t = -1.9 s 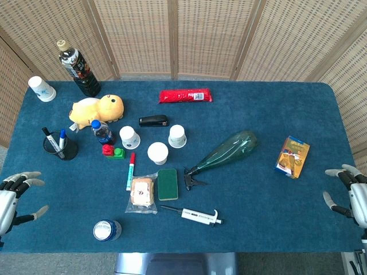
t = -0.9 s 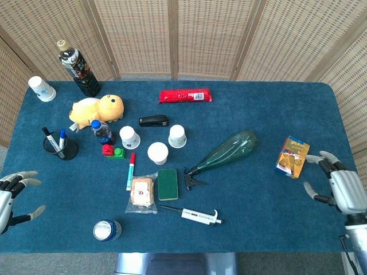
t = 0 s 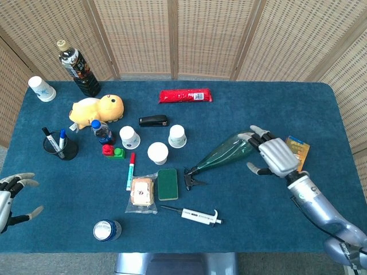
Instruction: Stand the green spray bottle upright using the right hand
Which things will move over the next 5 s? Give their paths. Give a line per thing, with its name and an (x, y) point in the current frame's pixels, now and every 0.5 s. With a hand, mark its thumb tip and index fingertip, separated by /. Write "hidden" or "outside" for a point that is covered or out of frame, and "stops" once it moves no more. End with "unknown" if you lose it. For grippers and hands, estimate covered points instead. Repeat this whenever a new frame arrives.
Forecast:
green spray bottle: (225, 155) (225, 155) (225, 155) (225, 155) (225, 155) (226, 156) (228, 156) (230, 154) (230, 150) (231, 145) (232, 139)
left hand: (43, 207)/(39, 184) (43, 206)/(39, 183) (44, 205)/(40, 183) (43, 205)/(39, 183) (43, 205)/(40, 183) (41, 206)/(37, 184) (39, 206)/(34, 184) (39, 205)/(34, 184) (38, 204)/(32, 183) (37, 202)/(31, 181) (36, 201)/(29, 179)
right hand: (248, 163)/(238, 136) (231, 169)/(215, 146) (216, 174)/(196, 153) (216, 169)/(197, 151) (217, 171)/(199, 154) (216, 170)/(200, 155) (215, 169)/(200, 156) (216, 165)/(205, 150) (217, 156)/(210, 141) (221, 146)/(217, 131) (228, 134)/(228, 117)

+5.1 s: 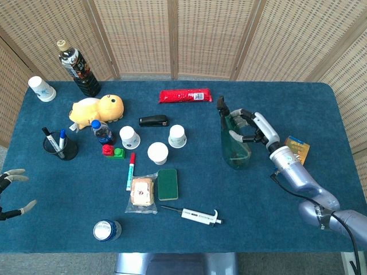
green spray bottle: (233, 138) (236, 134) (239, 134) (245, 143) (246, 140) (247, 141) (248, 143) (248, 143) (250, 144) (253, 144) (258, 142)
right hand: (230, 131)/(231, 114) (237, 129)/(241, 111) (241, 132)/(246, 114) (247, 137)/(252, 120) (246, 137)/(251, 120) (248, 139)/(253, 123) (249, 142)/(255, 125) (251, 143)/(255, 126) (255, 140)/(258, 124) (264, 137)/(258, 120) (271, 140)/(264, 121)

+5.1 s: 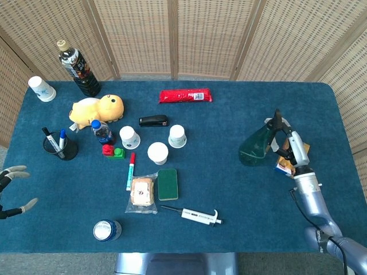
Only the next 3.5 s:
left hand: (37, 198)/(30, 175) (38, 199)/(31, 175) (37, 199)/(30, 175) (37, 199)/(30, 175) (37, 200)/(29, 176) (33, 202)/(26, 178) (32, 203)/(28, 180) (37, 206)/(32, 183)
right hand: (272, 140)/(265, 121) (271, 143)/(265, 123) (272, 144)/(266, 124) (274, 143)/(270, 123) (279, 143)/(277, 124) (286, 150)/(284, 131) (305, 155)/(303, 139) (328, 164)/(330, 148)

